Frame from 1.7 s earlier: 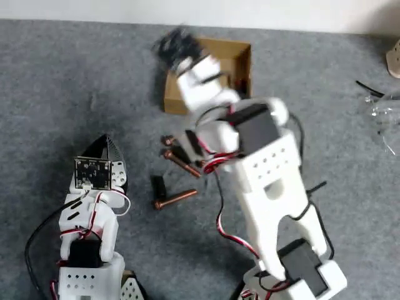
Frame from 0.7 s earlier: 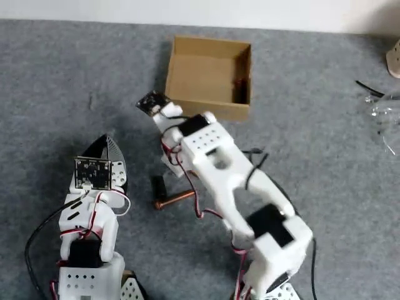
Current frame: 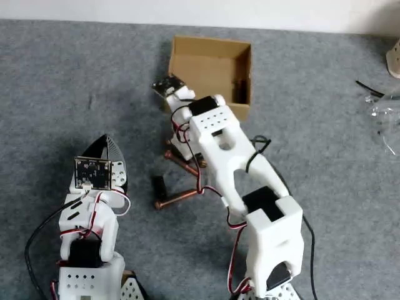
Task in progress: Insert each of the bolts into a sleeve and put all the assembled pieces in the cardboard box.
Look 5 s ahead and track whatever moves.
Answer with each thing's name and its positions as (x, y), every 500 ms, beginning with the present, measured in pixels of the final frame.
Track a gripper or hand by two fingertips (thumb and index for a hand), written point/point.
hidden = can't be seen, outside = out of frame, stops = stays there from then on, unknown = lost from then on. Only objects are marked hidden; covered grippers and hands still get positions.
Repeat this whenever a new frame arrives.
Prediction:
right gripper: (187, 145)/(203, 136) (187, 152)/(203, 141) (187, 159)/(203, 147) (187, 159)/(203, 148) (189, 157)/(204, 146) (192, 150)/(208, 140) (192, 147)/(207, 136) (196, 150)/(211, 139) (199, 151)/(210, 143) (202, 151)/(212, 144) (203, 151)/(213, 144)

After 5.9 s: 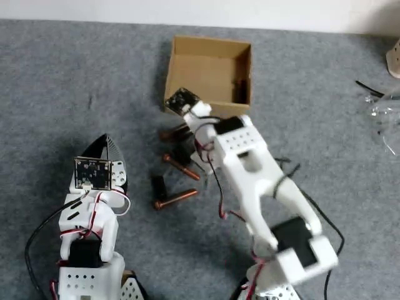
black sleeve: hidden (220, 153) (231, 164) (241, 175) (249, 183) (251, 182) stops
left gripper: (105, 134)/(108, 135) (105, 134)/(108, 135) (118, 141)/(121, 142) (130, 147)/(134, 148) (141, 153)/(146, 154) (144, 159)/(152, 159) (148, 165)/(160, 163) (155, 163)/(171, 160) (164, 154)/(181, 150) (164, 161)/(181, 157) (168, 161)/(183, 156)
right gripper: (204, 151)/(214, 144) (216, 160)/(227, 154) (226, 170)/(238, 165) (237, 181)/(249, 176) (245, 188)/(257, 184) (247, 186)/(259, 182) stops

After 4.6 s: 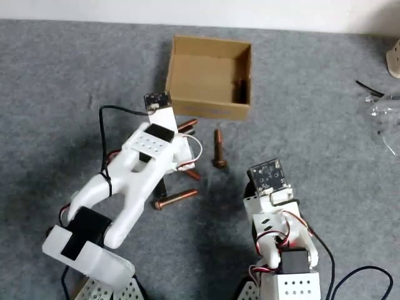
copper bolt: (181, 166) (181, 166) (181, 166) (174, 168) (165, 170) (153, 168) (146, 164) (141, 154) (136, 142) (148, 141) (159, 136)
black sleeve: (253, 181) (253, 181) (253, 181) (253, 181) (253, 181) (253, 181) (253, 181) (244, 178) (219, 169) (205, 162) (201, 161)
left gripper: (164, 163)/(181, 158) (169, 161)/(183, 156) (169, 161)/(178, 156) (165, 161)/(174, 158) (158, 162)/(167, 160) (147, 159)/(156, 158) (142, 155)/(152, 153) (137, 147)/(148, 144) (130, 136)/(140, 133) (142, 136)/(151, 132) (152, 132)/(162, 128)
right gripper: (248, 185)/(261, 181) (248, 185)/(261, 181) (248, 185)/(261, 181) (248, 185)/(261, 181) (248, 185)/(261, 181) (248, 185)/(261, 181) (248, 185)/(261, 181) (239, 182)/(251, 177) (215, 174)/(228, 167) (200, 166)/(213, 158) (196, 165)/(209, 156)

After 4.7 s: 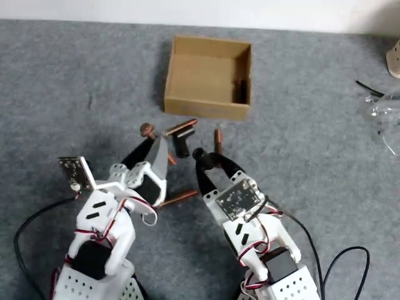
copper bolt: (157, 143) (161, 131) (175, 140) (190, 152) (196, 159) (210, 163) (214, 159) (230, 152) (233, 151) (233, 152) (233, 159)
black sleeve: (203, 159) (199, 163) (200, 163) (201, 163) (201, 163) (209, 162) (214, 159) (229, 151) (233, 150) (233, 151) (232, 159)
left gripper: (151, 139)/(161, 136) (152, 127)/(162, 123) (168, 136)/(179, 134) (182, 148)/(194, 146) (188, 154)/(199, 151) (163, 144)/(199, 147) (148, 136)/(171, 133) (154, 138)/(157, 138) (141, 143)/(144, 143) (140, 147)/(143, 148) (136, 141)/(139, 142)
right gripper: (198, 163)/(211, 154) (194, 167)/(207, 157) (194, 167)/(207, 158) (194, 167)/(207, 158) (194, 167)/(207, 158) (201, 164)/(214, 156) (208, 161)/(221, 153) (221, 154)/(235, 147) (225, 152)/(239, 146) (226, 153)/(239, 148) (226, 161)/(239, 155)

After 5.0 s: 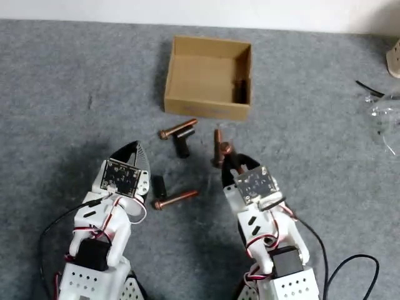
copper bolt: (233, 159) (233, 164) (233, 164) (233, 152) (227, 104) (232, 80) (236, 56) (233, 73) (222, 88) (223, 84) (223, 84)
black sleeve: (232, 159) (232, 164) (232, 164) (232, 151) (227, 103) (231, 78) (235, 52) (231, 69) (227, 84) (227, 81) (227, 81)
left gripper: (136, 141)/(139, 142) (136, 141)/(139, 142) (136, 141)/(139, 142) (136, 141)/(139, 142) (136, 141)/(139, 142) (136, 141)/(139, 142) (136, 141)/(139, 142) (136, 141)/(139, 142) (136, 141)/(139, 142) (136, 141)/(139, 142) (128, 139)/(131, 139)
right gripper: (226, 161)/(239, 155) (226, 166)/(239, 160) (226, 166)/(239, 160) (226, 155)/(239, 149) (221, 111)/(234, 105) (226, 85)/(239, 80) (231, 59)/(243, 54) (227, 74)/(239, 69) (224, 72)/(244, 67) (242, 53)/(262, 49) (241, 60)/(262, 56)
human hand: outside outside outside outside outside outside (272, 296)/(286, 289) (271, 295)/(286, 292) (301, 299)/(305, 291) outside outside

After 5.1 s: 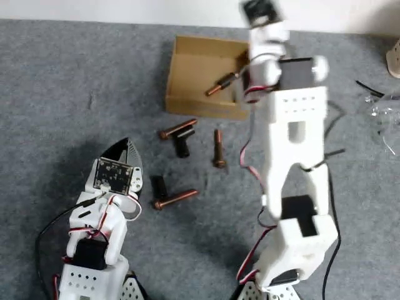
black sleeve: (181, 147) (181, 147) hidden hidden hidden hidden hidden hidden hidden (274, 178) (274, 178)
right gripper: (241, 61)/(262, 57) (184, 141)/(202, 132) (176, 148)/(193, 137) (174, 148)/(191, 138) (175, 148)/(189, 141) (175, 149)/(188, 143) (188, 148)/(201, 143) (220, 144)/(234, 141) (241, 157)/(255, 155) (260, 174)/(274, 174) (266, 179)/(281, 180)

